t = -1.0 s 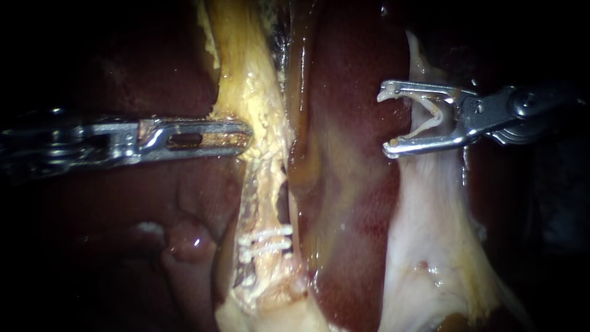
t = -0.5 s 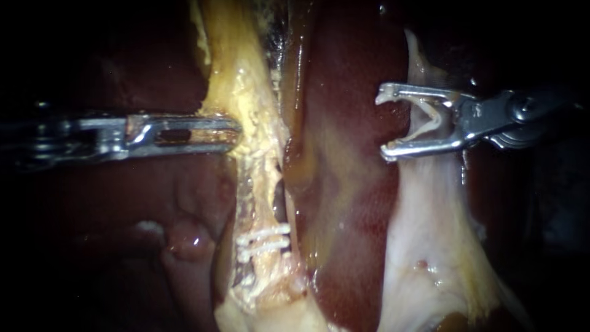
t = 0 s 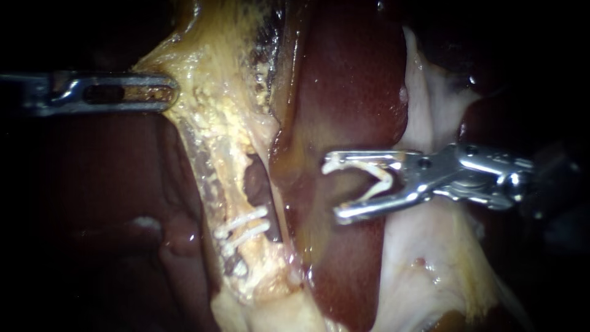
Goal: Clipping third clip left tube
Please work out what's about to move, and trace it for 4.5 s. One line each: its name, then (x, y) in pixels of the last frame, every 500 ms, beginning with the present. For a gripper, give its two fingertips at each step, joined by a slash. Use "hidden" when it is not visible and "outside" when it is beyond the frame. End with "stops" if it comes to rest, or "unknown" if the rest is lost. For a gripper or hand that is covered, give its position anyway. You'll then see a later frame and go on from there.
white surgical clip: (360, 184) (280, 200) (265, 198) (263, 204) (249, 212) (232, 220) (215, 228) (210, 218) (209, 202) (208, 187)
right gripper: (324, 159)/(336, 217) (250, 181)/(258, 228) (239, 182)/(242, 223) (239, 190)/(238, 229) (230, 196)/(223, 236) (207, 206)/(208, 243) (184, 216)/(194, 250) (181, 209)/(188, 235) (182, 197)/(184, 214) (183, 186)/(181, 193)

